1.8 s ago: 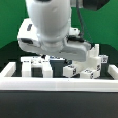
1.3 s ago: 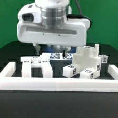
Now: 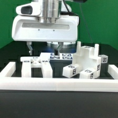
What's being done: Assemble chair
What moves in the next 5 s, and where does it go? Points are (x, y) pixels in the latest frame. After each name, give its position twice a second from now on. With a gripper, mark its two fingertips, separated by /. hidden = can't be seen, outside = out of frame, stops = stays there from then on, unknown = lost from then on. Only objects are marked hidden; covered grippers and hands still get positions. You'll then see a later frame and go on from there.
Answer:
white chair back: (37, 66) (37, 66) (37, 66) (37, 66) (36, 66) (35, 66) (35, 66) (37, 59) (39, 52) (42, 47) (49, 43)
gripper: (34, 55)/(54, 55) (36, 59)/(55, 59) (35, 60)/(54, 59) (36, 67)/(55, 66) (34, 71)/(53, 70) (35, 72)/(52, 71) (40, 72)/(48, 71) (40, 69)/(48, 69) (46, 53)/(54, 52) (47, 52)/(55, 52) (50, 46)/(58, 47)

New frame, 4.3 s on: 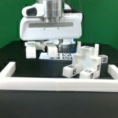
white chair back: (40, 48) (45, 45) (55, 41) (60, 39) (72, 35) (80, 35) (88, 37) (90, 39) (90, 39) (91, 39) (92, 39)
gripper: (47, 52)/(55, 51) (48, 49)/(56, 49) (53, 45)/(60, 46) (55, 40)/(62, 41) (69, 36)/(77, 36) (77, 38)/(84, 39) (89, 40)/(98, 41) (89, 42)/(97, 43) (89, 42)/(97, 43) (90, 42)/(99, 43) (91, 42)/(99, 42)

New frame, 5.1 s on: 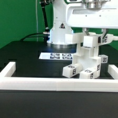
white chair back: (92, 39) (91, 38) (91, 39) (91, 40) (89, 44) (86, 49) (84, 51) stops
white chair seat with legs: (84, 63) (84, 63) (84, 63) (85, 63) (84, 63) (81, 63) (80, 63) (79, 63) stops
gripper: (91, 42)/(99, 42) (91, 41)/(99, 42) (90, 42)/(99, 43) (90, 43)/(98, 44) (89, 48)/(97, 49) (85, 52)/(93, 54) (84, 55)/(92, 56) (78, 54)/(96, 57) (78, 45)/(96, 47) (88, 34)/(106, 35) (89, 34)/(106, 35)

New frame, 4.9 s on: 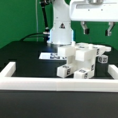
gripper: (88, 34)/(106, 35) (99, 32)/(115, 32) (101, 34)/(117, 35) (106, 37)/outside (105, 39)/outside (103, 43)/outside (101, 48)/(117, 48) (100, 51)/(115, 51) (101, 54)/(116, 55) (101, 56)/(116, 56) (101, 55)/(116, 55)

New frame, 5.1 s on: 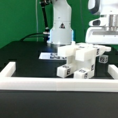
white cube nut: (103, 59) (103, 59) (103, 59) (104, 58) (106, 53) (109, 38) (99, 33) (96, 33) (90, 33) (91, 35) (93, 39)
gripper: (101, 54)/(116, 55) (99, 56)/(114, 57) (98, 59)/(111, 59) (101, 59)/(108, 59) (105, 51)/(112, 51) (106, 38)/(113, 38) (96, 33)/(104, 33) (94, 33)/(102, 33) (88, 33)/(96, 33) (89, 35)/(97, 36) (91, 38)/(99, 39)

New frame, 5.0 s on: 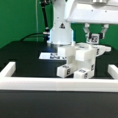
white chair back: (84, 51) (84, 51) (83, 51) (83, 51) (81, 51) (79, 51) (79, 51) (80, 51) (81, 51) (82, 52) (83, 52)
white chair seat with legs: (79, 63) (79, 63) (78, 63) (78, 63) (75, 63) (73, 63) (73, 63) (74, 64) (76, 64) (78, 64) (79, 64)
white cube nut: (93, 39) (92, 40) (91, 40) (91, 41) (88, 42) (86, 42) (86, 42) (87, 43) (88, 43) (90, 43) (91, 43)
gripper: (91, 38)/(99, 39) (89, 40)/(97, 40) (89, 40)/(97, 40) (89, 41)/(97, 41) (86, 42)/(94, 42) (83, 42)/(92, 42) (82, 42)/(91, 42) (82, 42)/(91, 42) (83, 42)/(92, 42) (84, 42)/(92, 42) (86, 43)/(92, 43)

